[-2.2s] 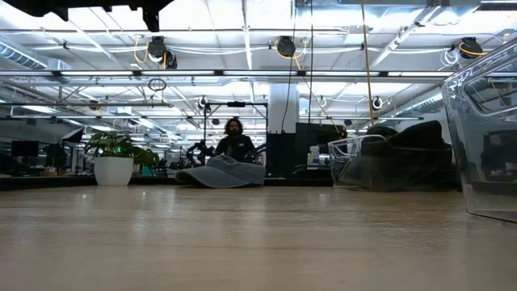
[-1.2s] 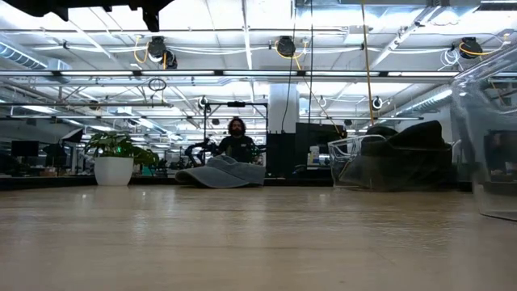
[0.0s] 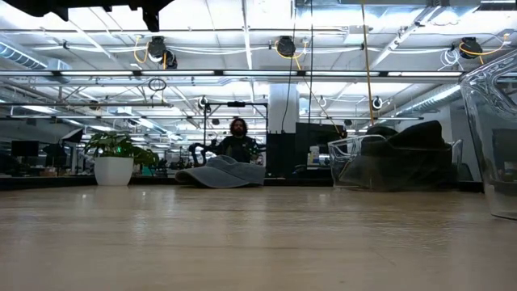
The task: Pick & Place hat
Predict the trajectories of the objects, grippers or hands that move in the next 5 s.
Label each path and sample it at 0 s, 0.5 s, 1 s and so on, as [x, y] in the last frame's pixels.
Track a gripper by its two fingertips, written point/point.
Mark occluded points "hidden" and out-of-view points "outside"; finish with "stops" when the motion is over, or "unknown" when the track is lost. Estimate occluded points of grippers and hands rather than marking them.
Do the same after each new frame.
robot's right gripper: outside outside outside outside outside outside outside outside [408, 4]/[408, 4] [355, 16]/[355, 16] [359, 49]/[359, 49]

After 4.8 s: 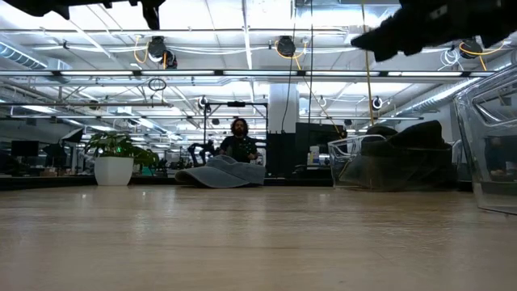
gray baseball cap: [221, 172] [221, 172] [221, 172] [221, 172] [221, 172] [221, 172] [220, 173] [219, 175] [218, 170] [233, 109] [253, 66]
robot's left gripper: outside [189, 67]/[192, 63] [197, 112]/[211, 106] [218, 146]/[231, 146] [208, 155]/[220, 157] [210, 159]/[222, 159] [208, 161]/[215, 161] [206, 179]/[218, 179] [211, 174]/[212, 174] [228, 100]/[229, 100] [246, 60]/[246, 60]
robot's right gripper: [357, 36]/[357, 36] [360, 47]/[360, 47] [359, 33]/[359, 33] [360, 37]/[360, 37] [364, 34]/[364, 34] [364, 33]/[364, 33] [364, 33]/[364, 33] [364, 33]/[364, 33] [364, 34]/[364, 34] [364, 33]/[364, 33] [358, 48]/[357, 48]

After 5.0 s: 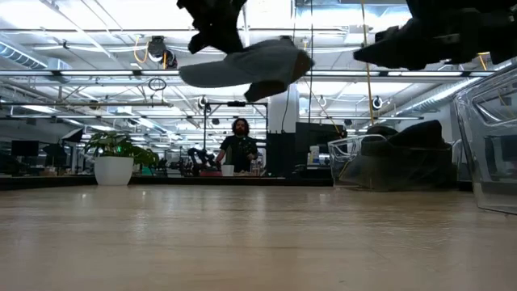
gray baseball cap: [252, 67] [265, 54] [273, 44] [268, 41] [270, 49] [305, 31] [340, 13] [396, 6] hidden hidden hidden
robot's left gripper: [244, 61]/[244, 61] [258, 43]/[258, 43] [265, 34]/[265, 34] [265, 34]/[265, 34] [264, 35]/[264, 35] [264, 37]/[267, 32] [257, 45]/[270, 29] [265, 39]/[277, 20] [268, 37]/[278, 16] stops
robot's right gripper: [360, 48]/[360, 48] [347, 31]/[343, 42] [327, 13]/[320, 42] outside/[306, 9] [306, 17]/[304, 40] [307, 17]/[307, 17] outside outside outside outside outside

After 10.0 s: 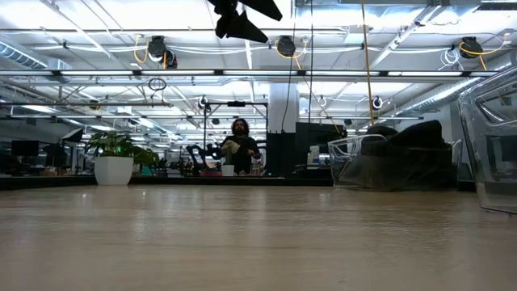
robot's left gripper: [267, 39]/[280, 16] [265, 42]/[278, 20] [262, 45]/[275, 24] [269, 65]/[283, 47] [269, 64]/[283, 47] [269, 65]/[283, 47] [269, 65]/[283, 47] [269, 64]/[283, 46] [275, 48]/[283, 27] outside [179, 44]/[167, 19]
robot's right gripper: outside [406, 2]/[406, 2] outside outside outside outside outside outside outside outside outside

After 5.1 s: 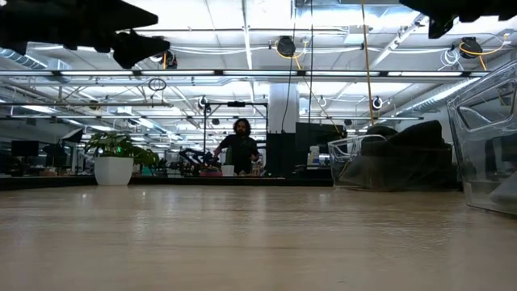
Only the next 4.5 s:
robot's left gripper: [173, 43]/[160, 18] [161, 45]/[146, 17] [159, 55]/[145, 30] [155, 62]/[141, 37] [149, 74]/[136, 52] [145, 91]/[133, 72] [144, 97]/[134, 78] [144, 100]/[138, 83] stops
robot's right gripper: outside [384, 31]/[384, 31] [381, 41]/[381, 41] [388, 52]/[388, 52] [397, 65]/[397, 65] [401, 79]/[401, 79] [402, 85]/[402, 85] [407, 80]/[407, 80] stops

